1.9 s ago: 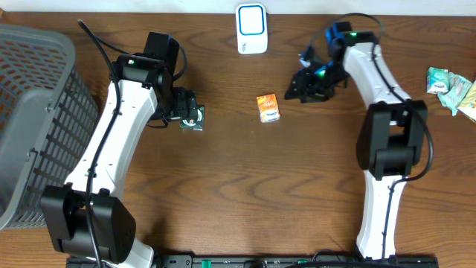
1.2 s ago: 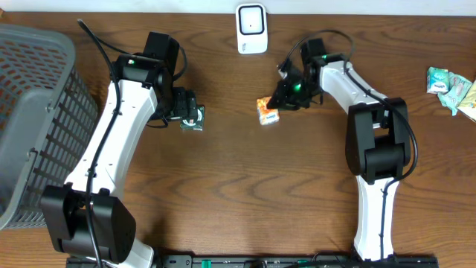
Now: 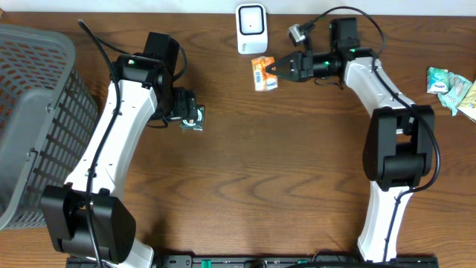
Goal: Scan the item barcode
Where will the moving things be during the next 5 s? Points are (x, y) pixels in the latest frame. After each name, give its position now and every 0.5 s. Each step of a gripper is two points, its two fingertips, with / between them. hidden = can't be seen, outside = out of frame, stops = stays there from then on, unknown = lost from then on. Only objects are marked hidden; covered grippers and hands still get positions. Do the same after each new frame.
orange tissue pack: (264, 74) (251, 77) hidden hidden hidden hidden hidden hidden hidden (410, 74) (410, 74)
robot's right gripper: (267, 69)/(267, 69) (249, 75)/(249, 75) (262, 21)/(262, 21) (259, 9)/(259, 9) (267, 6)/(267, 5) (258, 15)/(258, 15) (277, 17)/(277, 17) (395, 55)/(401, 52) (348, 73)/(381, 68) (240, 84)/(258, 74) (190, 98)/(216, 84)

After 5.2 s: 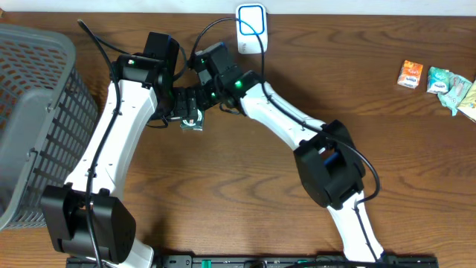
dark green box with white ring logo: (193, 118) (193, 118) (193, 118) (193, 118) (193, 118) (193, 118) (193, 118) (193, 118) hidden (206, 128) (214, 127)
robot's left gripper: (151, 115)/(188, 113) (151, 115)/(188, 113) (151, 115)/(188, 113) (151, 116)/(188, 113) (151, 115)/(188, 113) (151, 114)/(189, 112) (125, 117)/(164, 115) (100, 122)/(140, 115) stops
robot's right gripper: (180, 101)/(207, 88) (180, 109)/(203, 101) (185, 110)/(210, 105) (185, 113)/(206, 111) (195, 110)/(213, 108) (219, 89)/(245, 89) (205, 95)/(234, 93) (188, 100)/(217, 99) (178, 114)/(207, 111) (196, 115)/(218, 114) (212, 109)/(235, 97)

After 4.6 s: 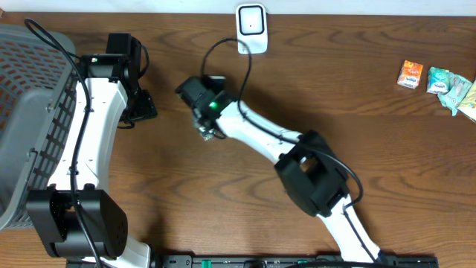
dark green box with white ring logo: (206, 128) (217, 126) (227, 125) (248, 116) (248, 116) (247, 116) (255, 110) stops
robot's right gripper: (208, 113)/(230, 113) (205, 118)/(225, 100) (210, 127)/(227, 109) (237, 110)/(261, 103) (229, 119)/(253, 104) (239, 121)/(256, 113) (242, 100)/(268, 115) (244, 100)/(276, 100) (256, 118)/(272, 93) (251, 118)/(268, 95) (252, 121)/(266, 103)

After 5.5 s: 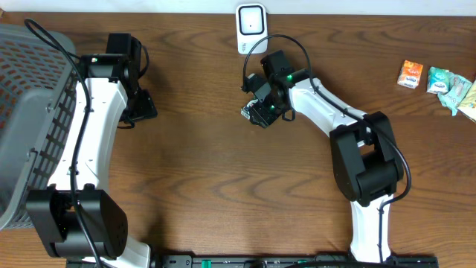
dark green box with white ring logo: (254, 110) (251, 74) (253, 63) (253, 57) (255, 53) hidden hidden hidden (285, 111) stops
robot's right gripper: (253, 120)/(264, 110) (251, 82)/(260, 77) (255, 68)/(257, 73) (254, 60)/(258, 57) (255, 62)/(262, 60) (270, 91)/(288, 85) (269, 112)/(296, 102) (283, 90)/(310, 97) (287, 107)/(307, 119) (268, 110)/(291, 118) (274, 101)/(304, 99)

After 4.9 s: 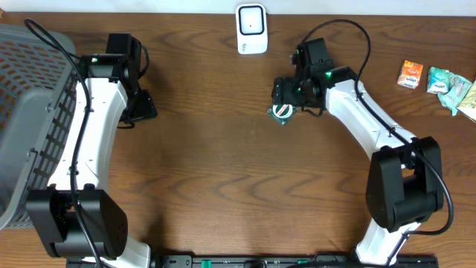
dark green box with white ring logo: (282, 112) (282, 112) (282, 112) hidden hidden (308, 104) (308, 106) (309, 106) (308, 106) (297, 69) (260, 7)
robot's right gripper: (273, 95)/(301, 97) (267, 100)/(280, 104) (262, 108)/(262, 108) (309, 121)/(309, 121) (297, 120)/(297, 120) (307, 125)/(307, 125) (301, 96)/(328, 108) (302, 99)/(325, 110) (301, 104)/(318, 110) (292, 63)/(307, 67) (249, 7)/(266, 6)

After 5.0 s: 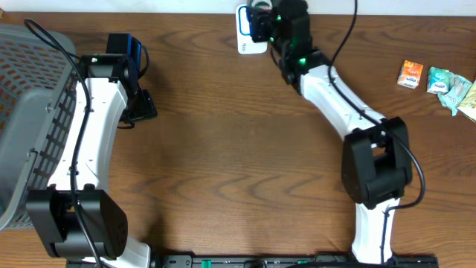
dark green box with white ring logo: (260, 7) (246, 2) (295, 26) (344, 51) (384, 70) (384, 70) hidden hidden (384, 70) stops
robot's right gripper: (249, 7)/(266, 6) (239, 3)/(255, 1) (242, 6)/(258, 4) (333, 12)/(351, 13) (379, 45)/(415, 52) (386, 43)/(426, 61) (311, 122)/(355, 124) (310, 124)/(353, 123) (317, 130)/(357, 122) (333, 145)/(374, 135) (334, 152)/(375, 142)

